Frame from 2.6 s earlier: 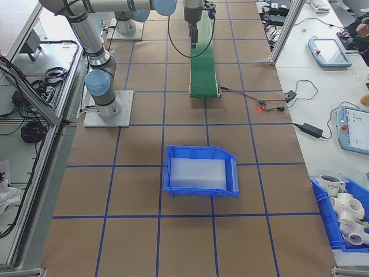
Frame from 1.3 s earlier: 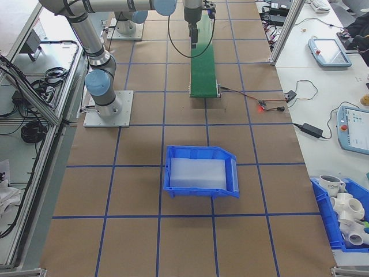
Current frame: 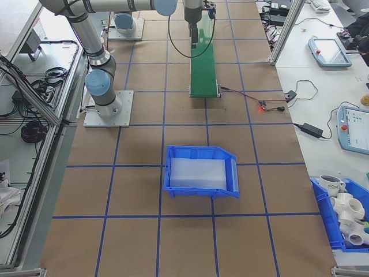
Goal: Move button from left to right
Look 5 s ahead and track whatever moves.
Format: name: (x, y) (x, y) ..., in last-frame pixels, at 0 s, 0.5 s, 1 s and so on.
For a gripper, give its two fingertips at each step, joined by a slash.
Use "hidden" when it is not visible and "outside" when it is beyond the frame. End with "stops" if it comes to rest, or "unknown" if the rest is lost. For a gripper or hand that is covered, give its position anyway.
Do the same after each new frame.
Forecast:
robot's left gripper: (205, 1)/(205, 1) (206, 12)/(206, 12) (210, 15)/(202, 15) (212, 16)/(200, 15) (213, 11)/(200, 11) (209, 3)/(199, 7) outside outside stops
robot's right gripper: (192, 38)/(194, 49) (192, 38)/(194, 49) (192, 38)/(194, 49) (192, 38)/(194, 49) (193, 39)/(195, 50) (196, 48)/(198, 59) (202, 63)/(205, 74) (202, 65)/(204, 77) (204, 61)/(203, 73) (207, 59)/(205, 72) (208, 60)/(206, 73)

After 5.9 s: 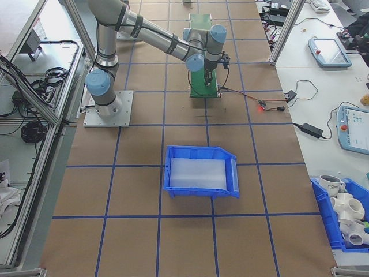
green push button: (208, 84) (215, 91) (207, 115) (196, 142) (197, 158) (199, 174) stops
robot's right gripper: (206, 81)/(206, 81) (214, 89)/(214, 89) (208, 112)/(208, 112) (195, 145)/(195, 145) (200, 172)/(200, 172) (195, 178)/(203, 180) (190, 172)/(208, 179) (185, 154)/(205, 161) (185, 111)/(204, 119) (197, 70)/(212, 78) (194, 42)/(202, 52)

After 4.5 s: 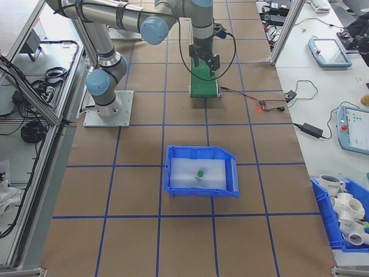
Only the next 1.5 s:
robot's right gripper: (197, 68)/(211, 76) (194, 41)/(201, 51) (190, 31)/(193, 41) (189, 30)/(192, 41)

